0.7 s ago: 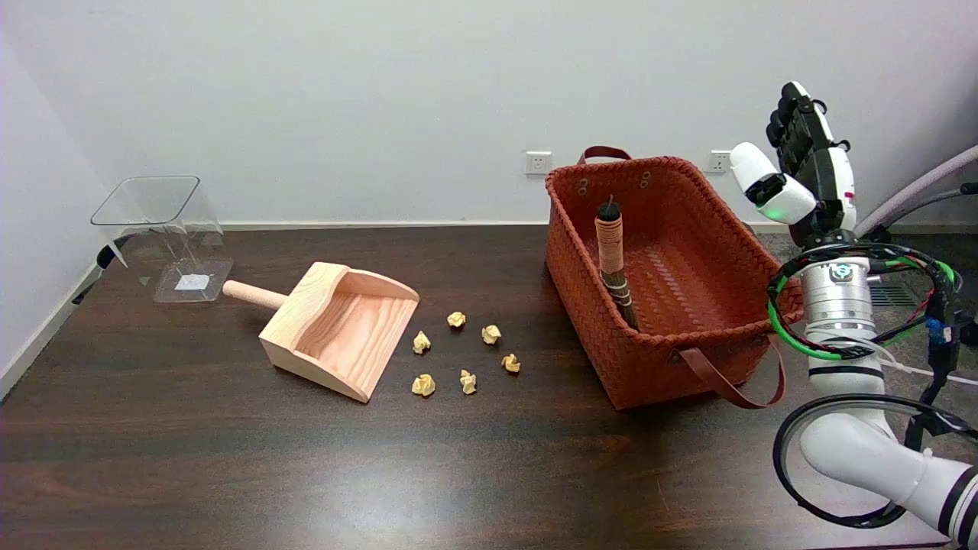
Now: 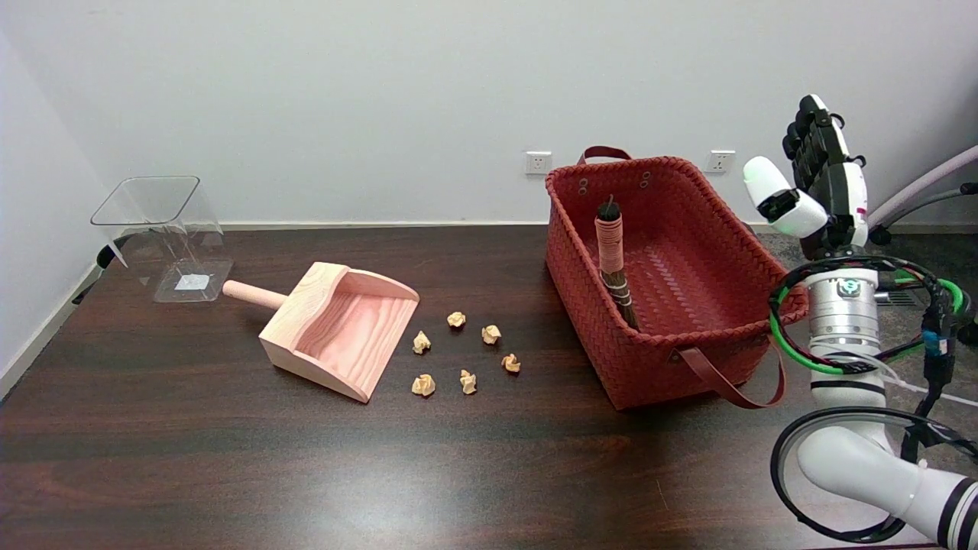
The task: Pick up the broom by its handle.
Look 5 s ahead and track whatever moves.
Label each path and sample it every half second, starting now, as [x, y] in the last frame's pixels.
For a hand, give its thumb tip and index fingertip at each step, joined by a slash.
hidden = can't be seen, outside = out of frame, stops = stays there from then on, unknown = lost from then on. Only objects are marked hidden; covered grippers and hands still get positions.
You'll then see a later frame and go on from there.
small straw broom with wrapped handle: [619, 287] [619, 287] [619, 287] [619, 287] [619, 287] [619, 287] [619, 287] [621, 290] [624, 295] [625, 295] [638, 273]
white and black five-fingered robot hand: [753, 162]/[808, 99] [748, 170]/[803, 107] [735, 184]/[792, 114] [706, 205]/[765, 121] [666, 234]/[715, 133] [624, 265]/[660, 145] [582, 290]/[608, 158] [551, 278]/[579, 192] [540, 269]/[570, 234] [537, 271]/[572, 238] [557, 224]/[585, 205]

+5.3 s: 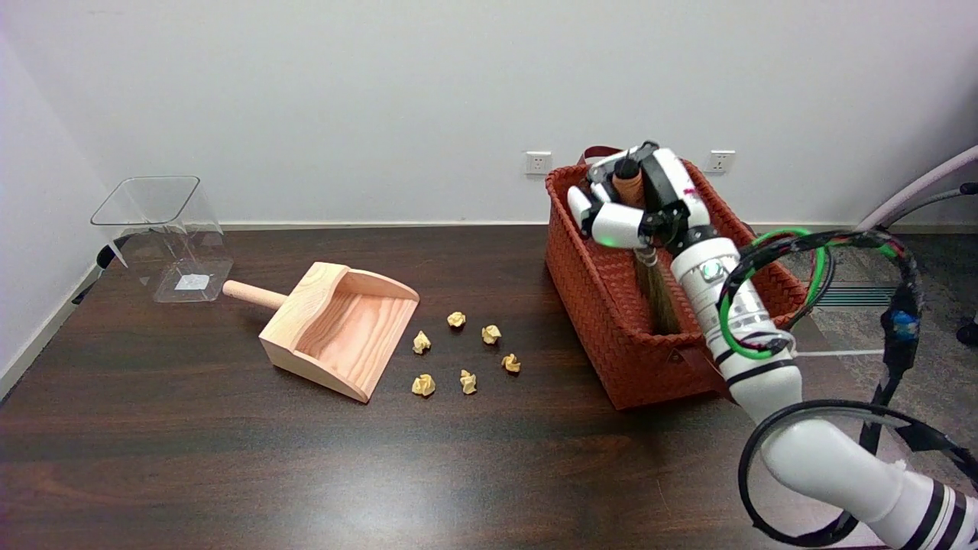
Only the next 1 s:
small straw broom with wrapped handle: [648, 257] [643, 191] [604, 136]
white and black five-fingered robot hand: [573, 191]/[594, 180] [567, 118]/[590, 110] [513, 64]/[538, 58]

